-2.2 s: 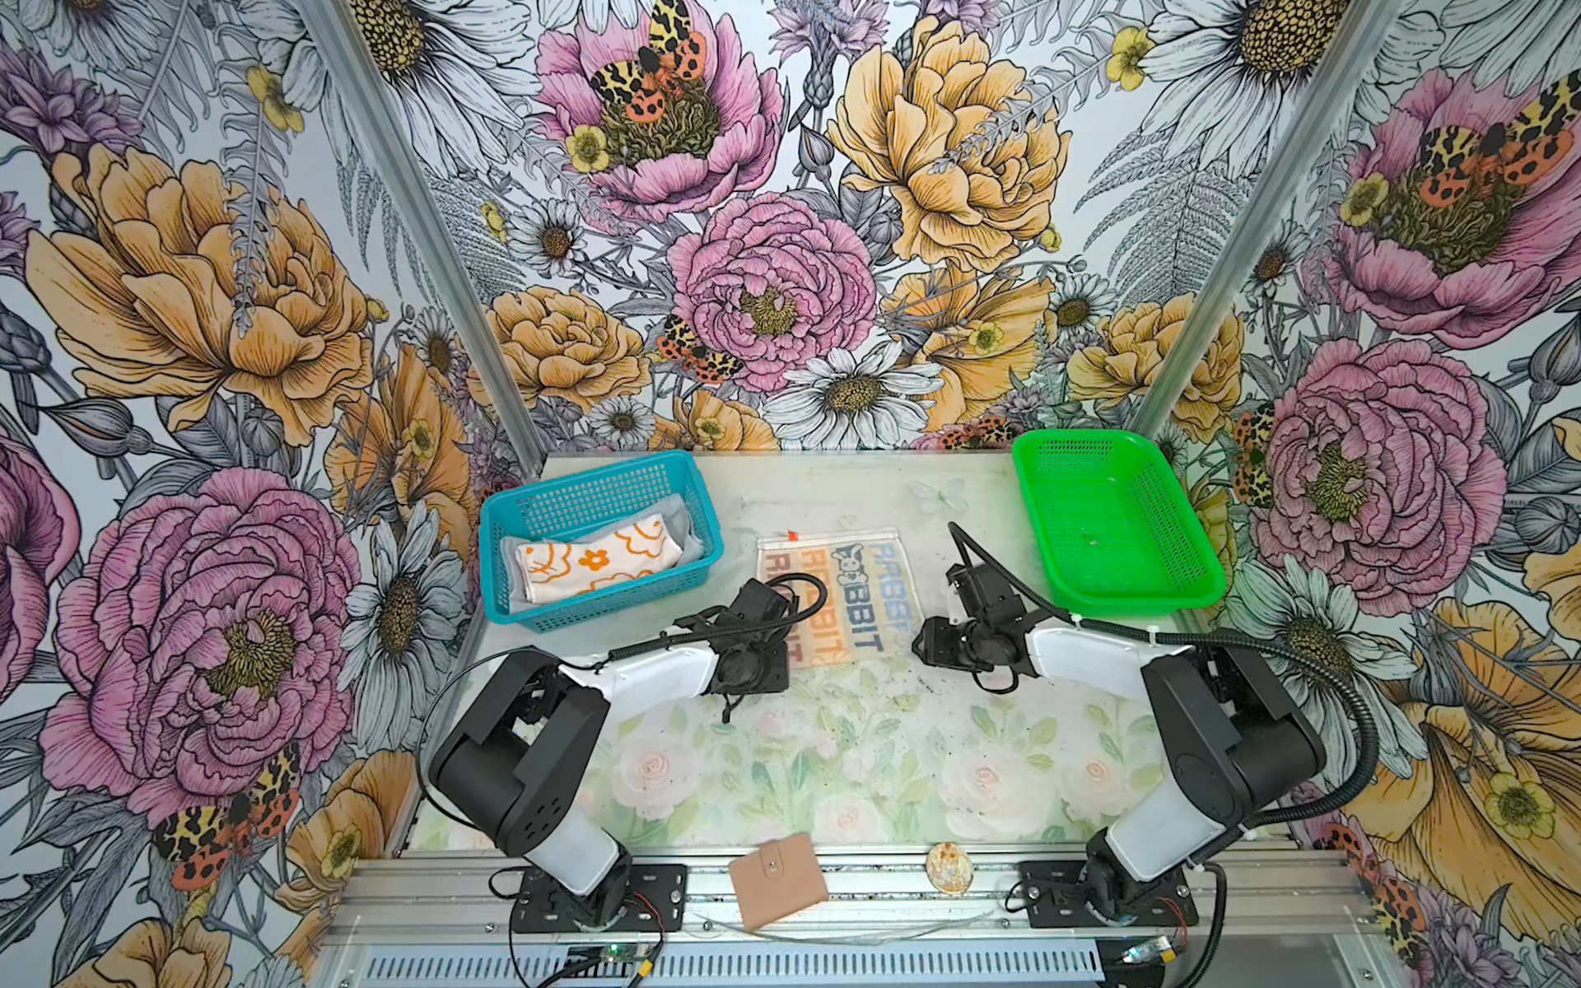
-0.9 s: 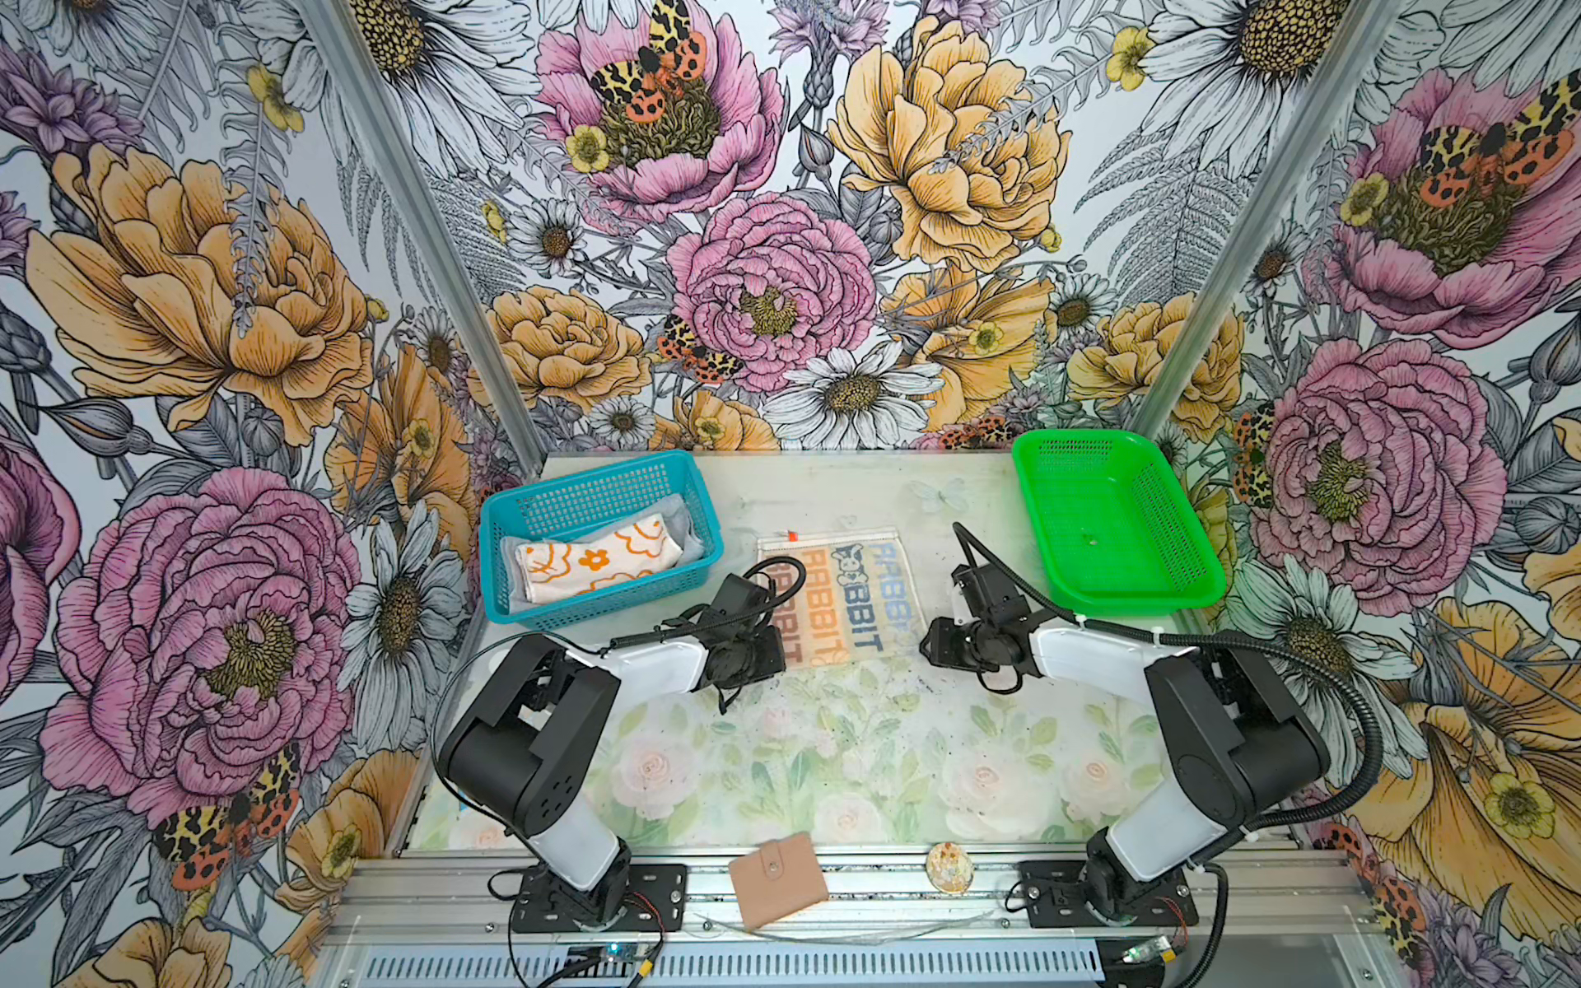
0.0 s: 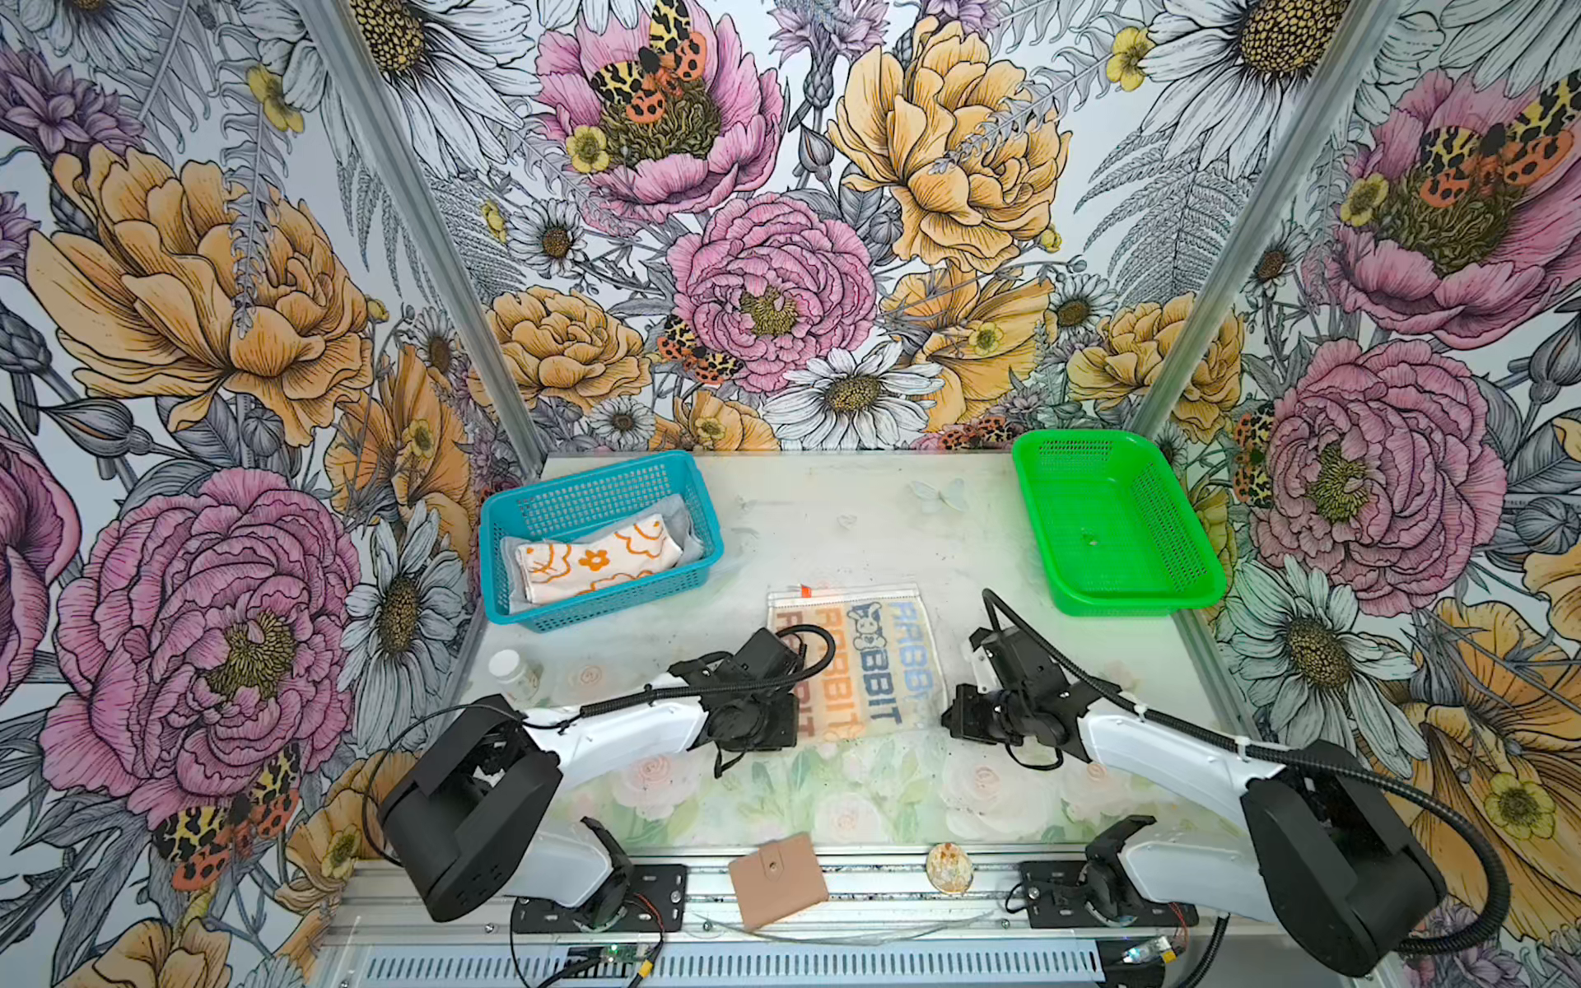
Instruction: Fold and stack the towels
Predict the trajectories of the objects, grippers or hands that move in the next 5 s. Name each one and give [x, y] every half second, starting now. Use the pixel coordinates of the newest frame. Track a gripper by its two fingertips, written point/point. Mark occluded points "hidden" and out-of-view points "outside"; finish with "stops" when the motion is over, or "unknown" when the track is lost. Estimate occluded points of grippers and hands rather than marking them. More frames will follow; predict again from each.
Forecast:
bagged towel with RABBIT lettering: [855, 664] [852, 650] [849, 641] [848, 638] [848, 637] stops
left gripper: [795, 739]/[795, 726] [786, 692]/[786, 679] [781, 650]/[781, 639] [777, 626]/[777, 615] [777, 613]/[777, 603] [779, 613]/[779, 603] [782, 615]/[782, 604] [785, 622]/[785, 611] [782, 620]/[782, 609] [776, 616]/[776, 606] [776, 603]/[776, 593]
right gripper: [944, 724]/[944, 714] [934, 662]/[934, 652] [928, 637]/[928, 627] [922, 621]/[922, 611] [920, 612]/[920, 602] [921, 611]/[921, 601] [921, 610]/[921, 600] [920, 610]/[920, 600] [919, 610]/[919, 600] [921, 604]/[921, 594] [918, 594]/[918, 585]

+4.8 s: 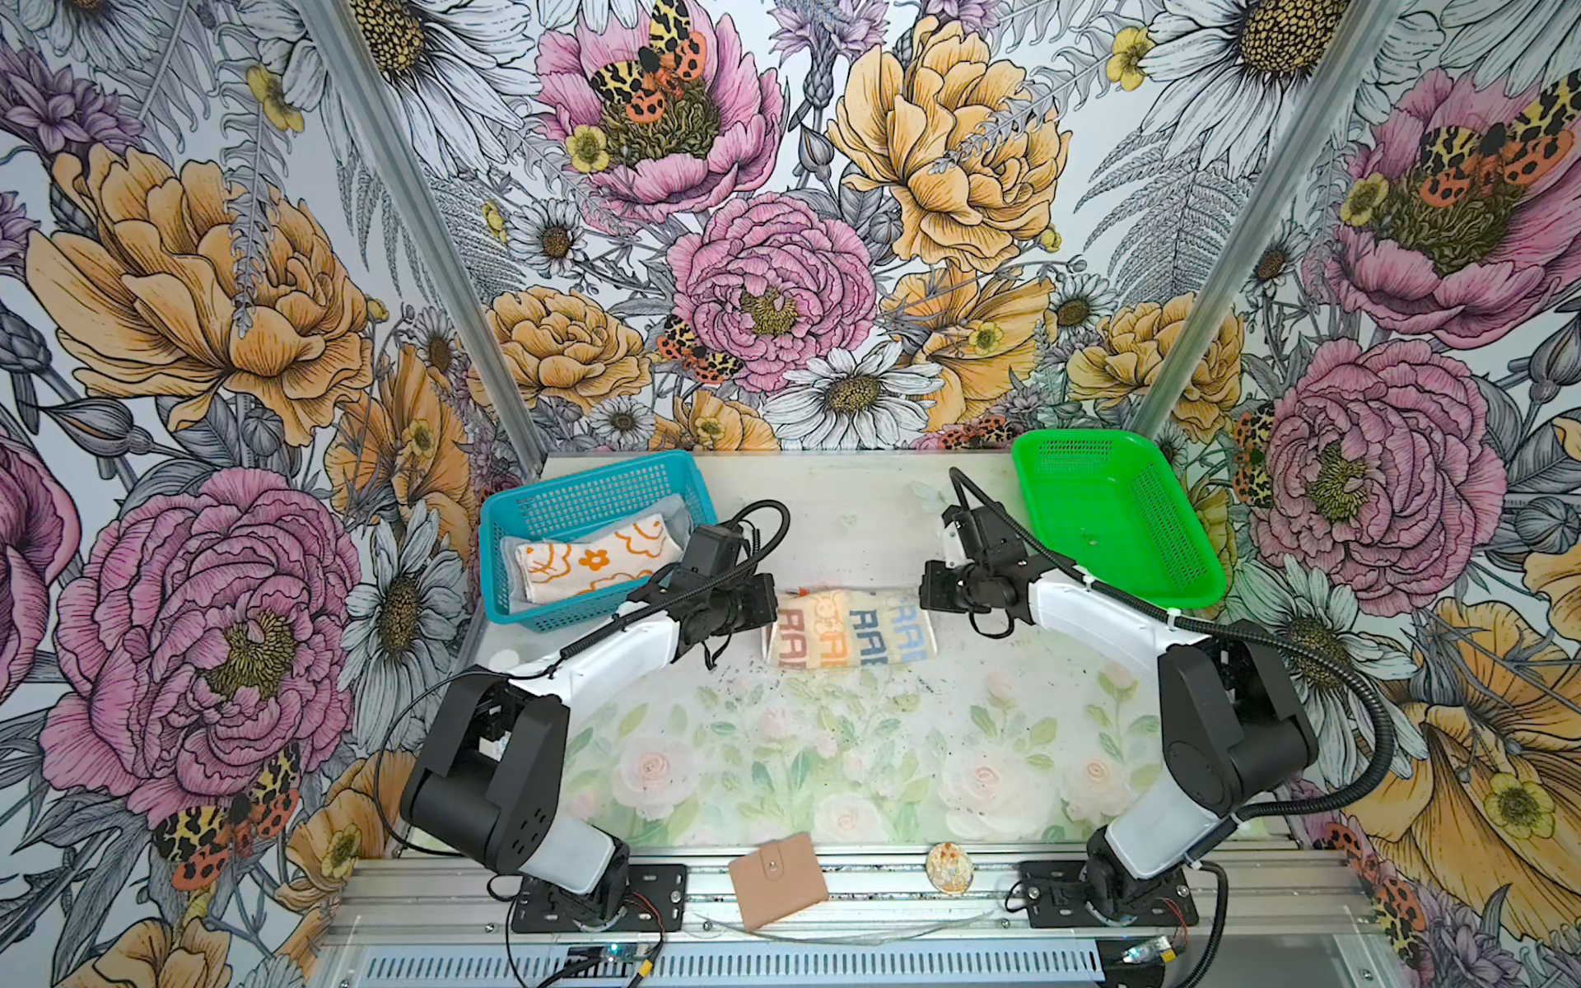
bagged towel with RABBIT lettering: [850, 627] [847, 622] [849, 622] [850, 622] [850, 622] [834, 608] [793, 576] [731, 534] [682, 514] [652, 528] [621, 542]
left gripper: [776, 610]/[776, 600] [776, 595]/[776, 585] [781, 608]/[781, 595] [787, 620]/[786, 604] [794, 626]/[792, 610] [783, 594]/[784, 583] [745, 548]/[751, 539] [687, 511]/[694, 503] [641, 493]/[651, 486] [612, 502]/[628, 495] [583, 511]/[606, 505]
right gripper: [921, 600]/[921, 590] [914, 588]/[914, 578] [893, 599]/[891, 585] [878, 612]/[874, 595] [884, 625]/[882, 609] [883, 620]/[870, 598] [878, 619]/[851, 588] [876, 631]/[843, 596] stops

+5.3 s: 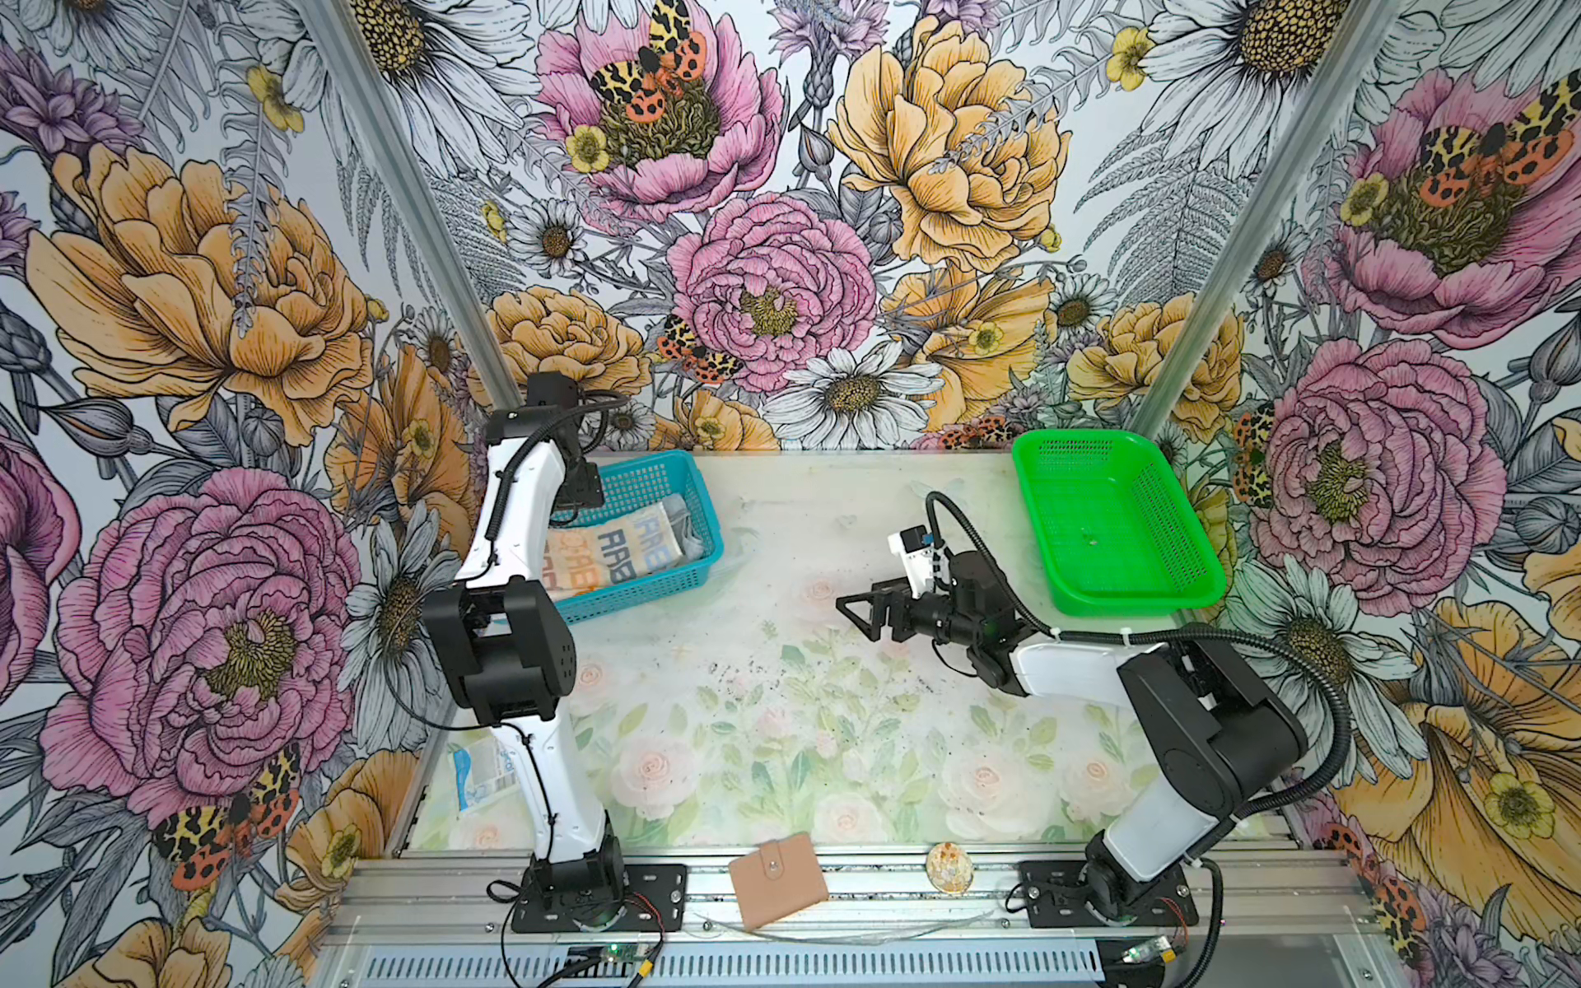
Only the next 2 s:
left gripper: [566, 516]/[593, 511] [647, 564]/[671, 535] [656, 632]/[704, 596] [556, 634]/[645, 611] [552, 620]/[640, 588]
right gripper: [872, 637]/[835, 600] [871, 643]/[836, 604] [897, 644]/[869, 598] [962, 643]/[947, 589] [995, 653]/[990, 607]

